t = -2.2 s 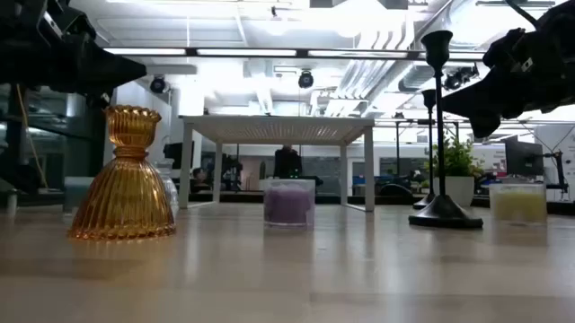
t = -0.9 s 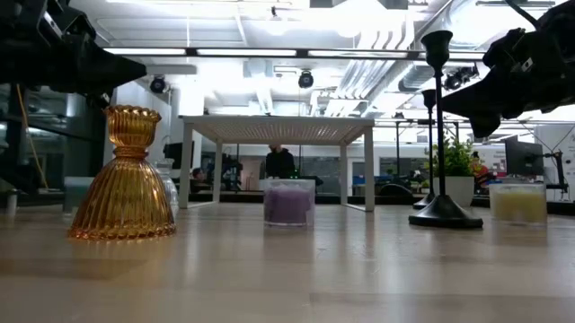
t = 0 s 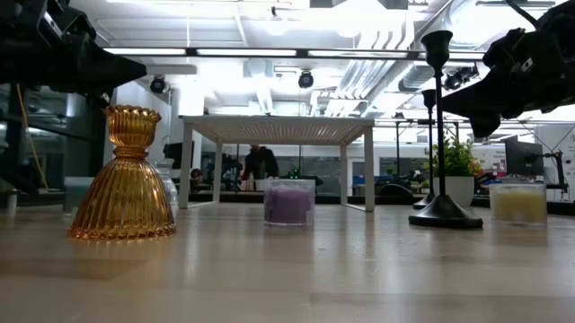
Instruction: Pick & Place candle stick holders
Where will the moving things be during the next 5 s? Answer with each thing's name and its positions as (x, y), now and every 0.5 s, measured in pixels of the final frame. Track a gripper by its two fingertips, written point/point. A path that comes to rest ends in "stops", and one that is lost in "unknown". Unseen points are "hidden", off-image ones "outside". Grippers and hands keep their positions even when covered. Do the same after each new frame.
robot's right gripper: (439, 106)/(438, 108) (439, 106)/(438, 108) (439, 107)/(437, 108) (439, 106)/(438, 108) (434, 130)/(435, 131) (441, 147)/(449, 149) (425, 134)/(439, 136) (416, 127)/(429, 130) (419, 127)/(426, 129) stops

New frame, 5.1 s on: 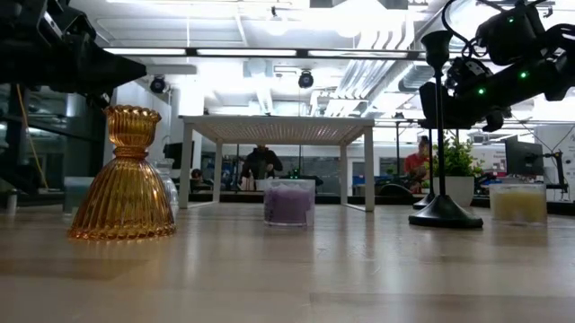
black metal candlestick holder: (430, 150) (419, 117) (408, 84) (381, 61) (346, 61) (339, 70) (337, 73) (334, 77) (330, 80) stops
robot's right gripper: (421, 126)/(423, 126) (410, 102)/(413, 103) (405, 65)/(407, 65) (365, 30)/(367, 31) (334, 36)/(335, 38) (325, 48)/(327, 49) (326, 55)/(327, 56) (327, 56)/(329, 57) (324, 62)/(325, 63) (324, 64)/(326, 65) (324, 67)/(326, 68)

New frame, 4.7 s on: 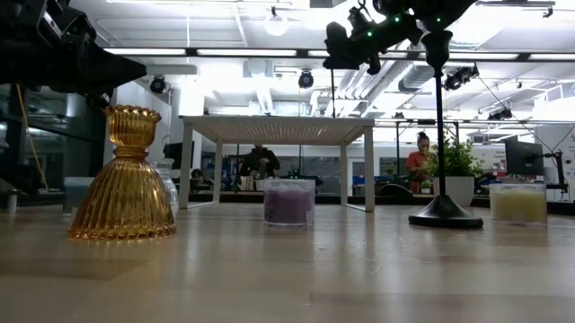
robot's right gripper: (324, 66)/(326, 67) (324, 67)/(326, 68) (322, 66)/(328, 69) (320, 63)/(332, 69) (329, 57)/(341, 64) (373, 46)/(379, 59) (434, 52)/(430, 71) (486, 76)/(464, 100) (467, 97)/(444, 119) (430, 101)/(416, 121) (433, 95)/(424, 106)

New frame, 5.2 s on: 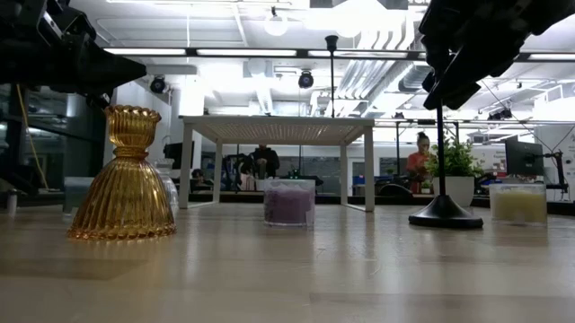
black metal candlestick holder: (443, 129) (443, 129) (444, 129) (441, 127) (427, 101) (446, 129) (478, 188) (466, 193) stops
robot's right gripper: (434, 97)/(426, 107) (432, 101)/(429, 104) (433, 99)/(430, 102) (425, 90)/(423, 94) (414, 68)/(411, 72) (396, 4)/(394, 9) outside (410, 18)/(409, 22) (476, 95)/(468, 103) (480, 129)/(481, 138) (421, 124)/(455, 133)

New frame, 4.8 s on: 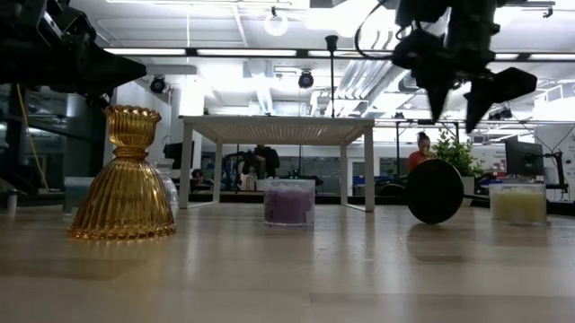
black metal candlestick holder: (464, 193) (464, 193) (464, 193) (464, 193) (464, 193) (453, 192) (443, 192) (438, 192) (435, 192) (438, 192) (447, 192)
robot's right gripper: (436, 123)/(466, 133) (410, 132)/(446, 141) (432, 151)/(474, 156) (439, 182)/(483, 186) (438, 201)/(478, 206) (437, 211)/(454, 215) (434, 209)/(440, 210) (430, 202)/(436, 203) (428, 188)/(434, 189) (424, 189)/(436, 192) (419, 188)/(451, 193)

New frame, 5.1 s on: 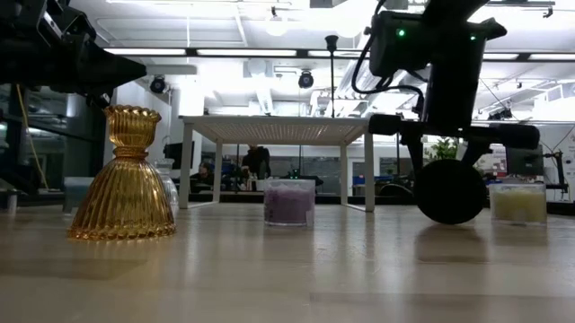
black metal candlestick holder: (449, 192) (454, 192) (451, 192) (439, 192) (425, 191) (439, 192) (454, 192) (460, 192) (462, 192) (447, 192) (437, 192)
robot's right gripper: (421, 190)/(446, 193) (430, 200)/(449, 202) (435, 201)/(441, 202) (430, 188)/(435, 189) (421, 183)/(435, 185) (420, 183)/(426, 184) (418, 182)/(429, 184) (423, 181)/(429, 183) (420, 181)/(425, 182) (431, 183)/(436, 184) (434, 186)/(439, 187)

